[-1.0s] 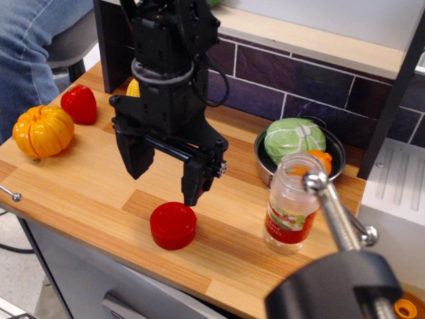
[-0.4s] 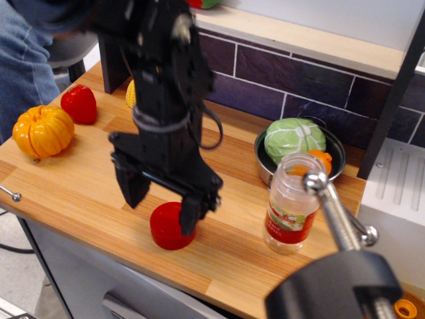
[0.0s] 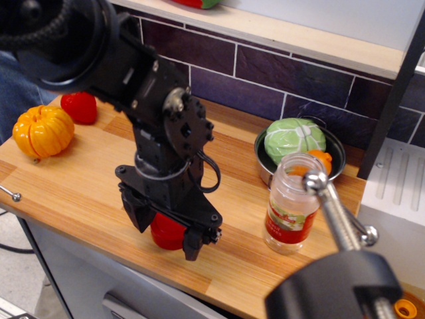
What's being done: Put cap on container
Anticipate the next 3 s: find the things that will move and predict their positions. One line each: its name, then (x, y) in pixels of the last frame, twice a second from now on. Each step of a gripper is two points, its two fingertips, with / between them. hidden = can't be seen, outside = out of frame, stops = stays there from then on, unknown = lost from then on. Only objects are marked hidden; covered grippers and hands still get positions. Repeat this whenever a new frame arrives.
red cap: (173, 225) (178, 228) (192, 229) (236, 173) (286, 145) (308, 169) (334, 152)
clear basil jar: (292, 204) (292, 204) (292, 204) (292, 204) (292, 204) (300, 211) (318, 191)
black gripper: (143, 231)/(191, 259) (150, 230)/(197, 256) (168, 225)/(215, 247) (206, 174)/(268, 189) (251, 152)/(323, 157) (274, 177)/(342, 182) (300, 161)/(366, 164)

